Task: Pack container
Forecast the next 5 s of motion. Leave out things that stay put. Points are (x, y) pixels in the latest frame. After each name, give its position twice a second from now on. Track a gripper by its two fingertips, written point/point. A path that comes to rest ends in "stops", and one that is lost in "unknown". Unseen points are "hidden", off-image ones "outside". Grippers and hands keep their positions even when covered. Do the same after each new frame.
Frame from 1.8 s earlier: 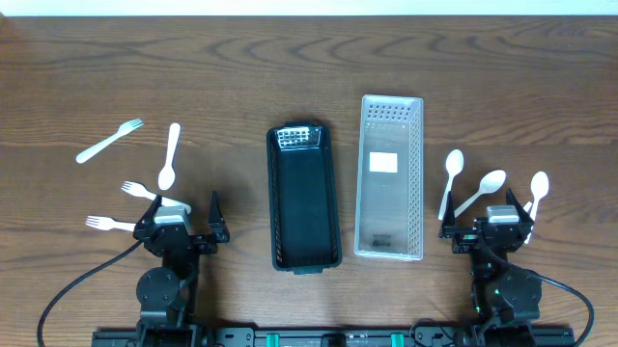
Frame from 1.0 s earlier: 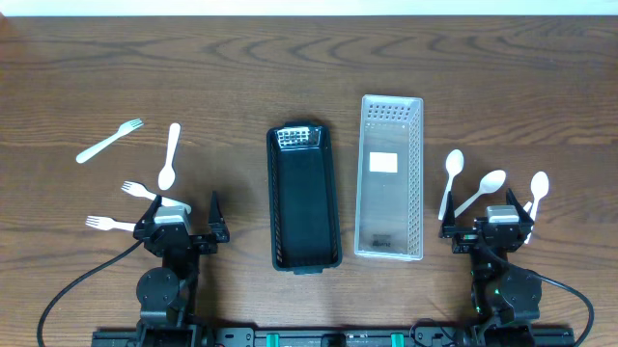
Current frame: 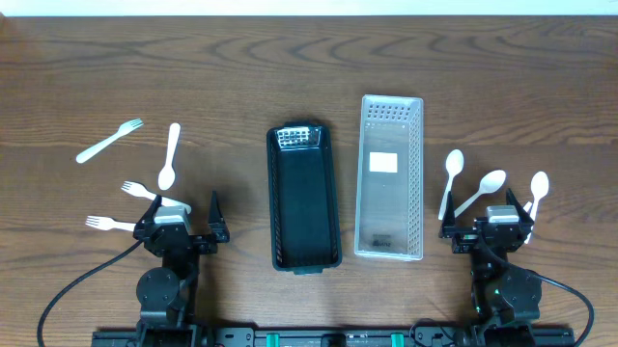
clear perforated basket: (390, 177) (390, 177) (390, 177) (390, 177) (390, 177) (382, 177) (374, 179) (370, 180) stops
robot's left gripper: (161, 197)/(213, 195) (162, 199)/(213, 195) (137, 148)/(197, 143) (171, 158)/(214, 155) (208, 169)/(212, 168) (242, 175)/(242, 175) (273, 166)/(274, 166) (266, 156)/(266, 157) (220, 138)/(245, 143) (164, 139)/(215, 138) (157, 139)/(209, 136)
robot's right gripper: (451, 194)/(507, 191) (449, 193)/(500, 192) (460, 142)/(517, 144) (450, 133)/(466, 132) (442, 145)/(448, 144) (413, 156)/(419, 155) (403, 160)/(410, 159) (403, 163)/(415, 159) (461, 106)/(488, 108) (506, 134)/(551, 168) (479, 185)/(504, 206)

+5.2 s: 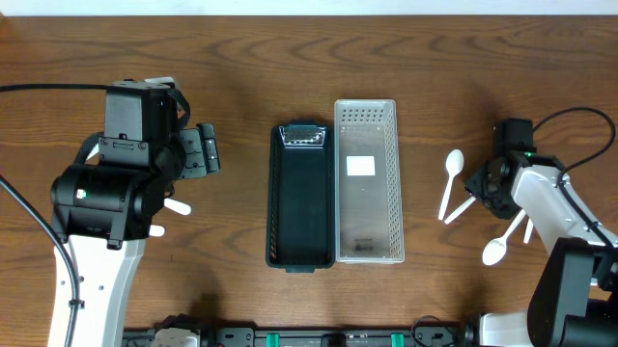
white plastic spoon: (477, 195) (461, 174) (461, 174) (459, 178) (462, 180) (465, 150) (425, 123) (368, 166) (366, 184) stops
white plastic spoon: (450, 182) (443, 178) (443, 178) (440, 176) (435, 173) stops
robot's right gripper: (481, 191)/(496, 204) (476, 197)/(494, 213) (477, 175)/(502, 194) (464, 161)/(492, 177) (467, 175)/(476, 181) (474, 168)/(475, 168) (413, 105)/(414, 105) (369, 163)/(371, 163) (367, 145)/(385, 146) (463, 107)/(495, 120) (432, 164)/(460, 175)

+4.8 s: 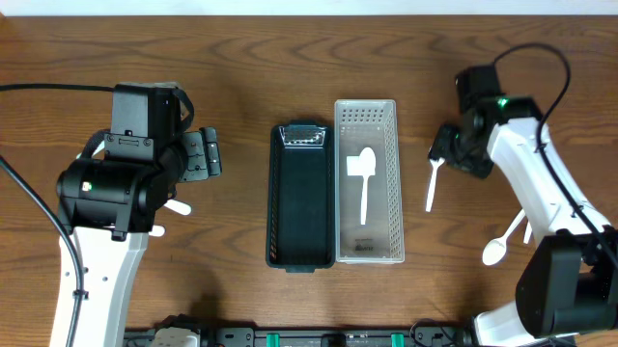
white plastic spoon: (435, 173) (435, 173) (435, 173) (436, 175) (430, 117) (405, 125) (375, 153) (351, 175) stops
robot's right gripper: (438, 157)/(466, 168) (426, 171)/(452, 181) (424, 177)/(448, 185) (436, 182)/(436, 182) (436, 131)/(436, 131) (373, 141)/(374, 141) (358, 169)/(376, 169) (513, 108)/(557, 135) (503, 181)/(548, 215) (496, 201)/(531, 236) (480, 218)/(511, 249)

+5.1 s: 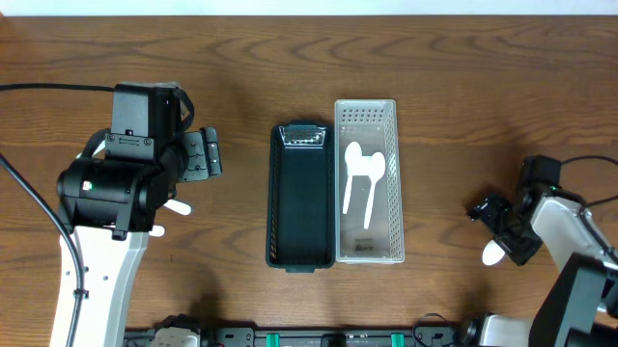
white plastic spoon: (506, 235) (506, 235) (496, 231) (466, 143) (373, 166) (366, 176) (360, 187) stops
white plastic spoon: hidden hidden hidden (535, 205) (535, 205) (535, 205) (535, 205) (535, 205) (535, 205) (537, 205) (520, 174)
robot's right gripper: (478, 219)/(509, 250) (493, 219)/(511, 239) (500, 226)/(501, 227) (465, 142)/(466, 142) (372, 164)/(373, 164) (365, 175)/(379, 177) (504, 106)/(526, 113) (534, 182)/(559, 195) (528, 198)/(550, 213) (532, 201)/(540, 206) (520, 193)/(520, 193)

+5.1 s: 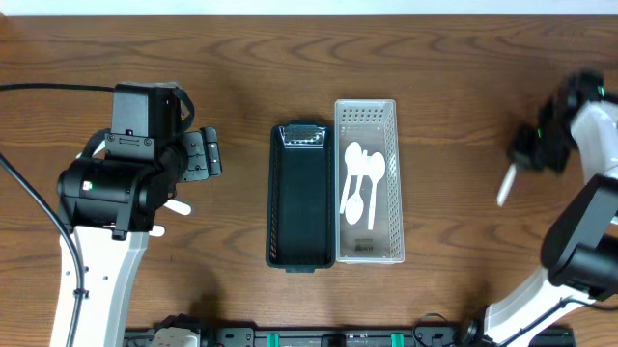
white plastic spoon: (516, 166) (405, 96) hidden hidden (359, 168) (359, 168) (359, 168) (369, 168) stops
robot's left gripper: (159, 146)/(211, 143) (159, 146)/(211, 142) (159, 146)/(211, 142) (159, 146)/(211, 143) (165, 146)/(210, 144) (212, 151)/(220, 151) (247, 176)/(250, 175) (275, 167)/(278, 167) (205, 138)/(230, 136) (109, 152)/(166, 145) (118, 146)/(167, 145)
robot's right gripper: (515, 168)/(516, 168) (405, 94)/(406, 94) (349, 161)/(349, 161) (352, 152)/(375, 150) (485, 69)/(490, 71) (531, 102)/(531, 102) (531, 100)/(531, 100) (531, 101)/(531, 101) (524, 99)/(538, 104) (510, 96)/(543, 107) (509, 96)/(542, 107)

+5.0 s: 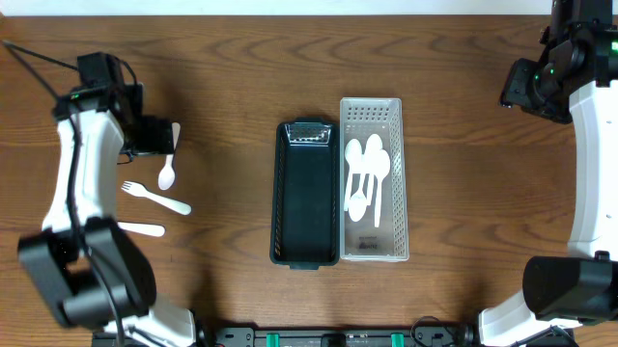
white wide-handled spoon: (170, 157) (170, 157) (170, 157) (171, 158) (184, 161) (233, 163) (282, 165) (299, 177) (297, 185) stops
robot's left gripper: (118, 146)/(167, 145) (143, 165)/(186, 166) (149, 160)/(188, 161) (166, 158)/(181, 158) (173, 163)/(176, 163) (209, 117)/(210, 117) (295, 152)/(296, 152) (299, 175)/(318, 182) (247, 115)/(286, 131) (112, 100)/(160, 97) (70, 97)/(126, 100)
robot's right gripper: (509, 96)/(542, 107) (509, 96)/(542, 107) (509, 96)/(542, 107) (510, 96)/(542, 106) (510, 96)/(541, 106) (510, 97)/(541, 107) (510, 99)/(541, 108) (510, 104)/(540, 114) (509, 107)/(540, 117) stops

